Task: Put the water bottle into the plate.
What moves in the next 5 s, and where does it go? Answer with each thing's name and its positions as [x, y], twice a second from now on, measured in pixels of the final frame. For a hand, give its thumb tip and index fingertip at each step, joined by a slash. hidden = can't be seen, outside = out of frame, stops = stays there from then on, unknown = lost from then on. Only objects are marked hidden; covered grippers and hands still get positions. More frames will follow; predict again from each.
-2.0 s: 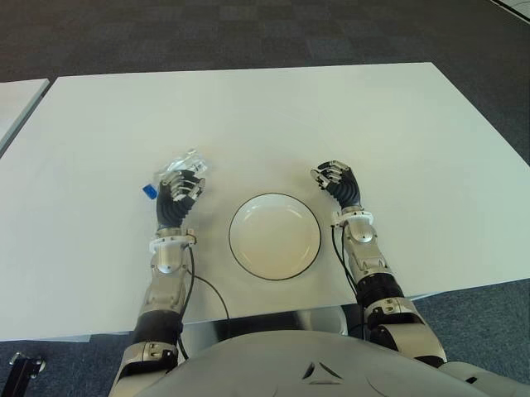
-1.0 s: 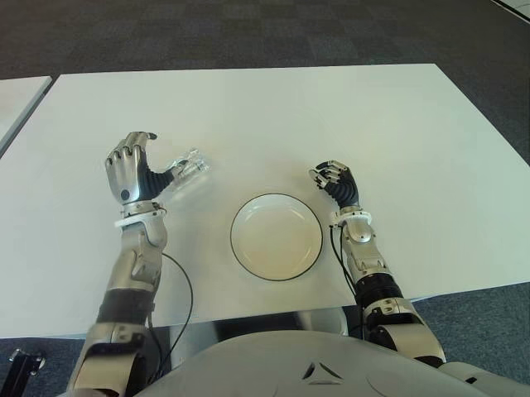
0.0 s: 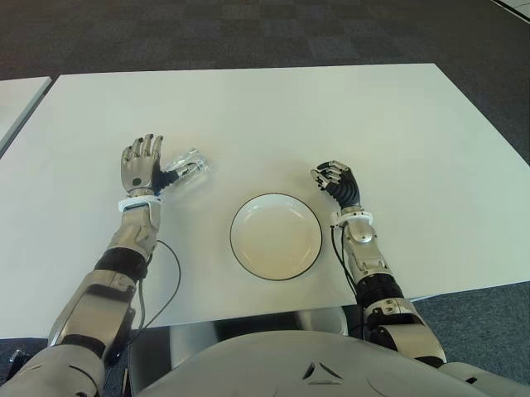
clear water bottle with blue cap: [177, 174] [178, 170] [181, 167] [185, 164] [188, 164] [189, 165] [190, 165] [188, 166] [188, 167] [190, 170] [205, 151]
left robot hand: [196, 165]/[161, 136] [203, 170]/[172, 143] [206, 171]/[177, 144] [210, 170]/[183, 144] [209, 174]/[186, 147] [208, 176]/[186, 151] [208, 177]/[185, 152] [206, 176]/[182, 152] [206, 176]/[181, 153] [209, 180]/[183, 156] [224, 166]/[196, 135]

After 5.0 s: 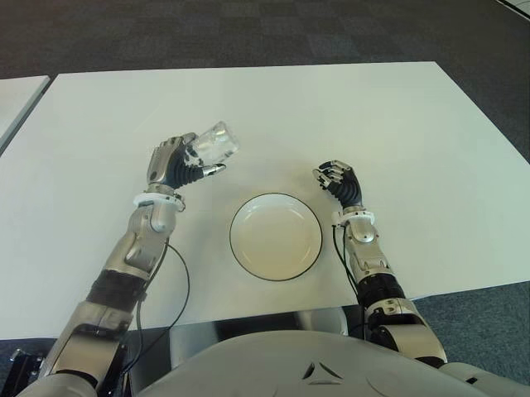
clear water bottle with blue cap: [205, 151] [226, 152] [258, 176] [285, 212] [283, 226] [281, 226] stops
left robot hand: [224, 166]/[196, 135] [246, 172]/[219, 132] [274, 200]/[258, 154] [296, 237]/[291, 189] [289, 247]/[288, 205] [286, 244]/[287, 203] [285, 244]/[291, 200] [284, 244]/[294, 197] [287, 244]/[296, 192] [290, 239]/[297, 185] [293, 235]/[297, 179]

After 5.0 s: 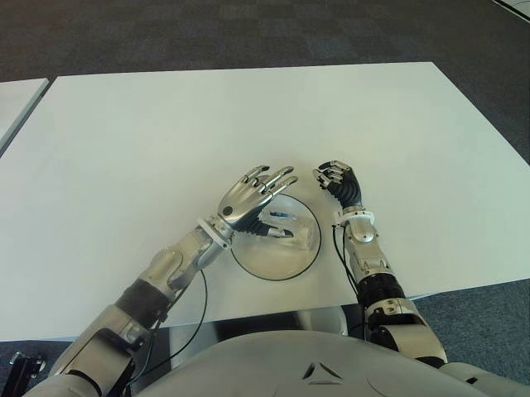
left robot hand: [293, 235]/[297, 179] [289, 222]/[286, 167] [280, 210]/[271, 158] [252, 200]/[238, 162] [223, 189]/[206, 166] [212, 182]/[197, 176] [206, 183]/[193, 177] [207, 185]/[194, 179] stops

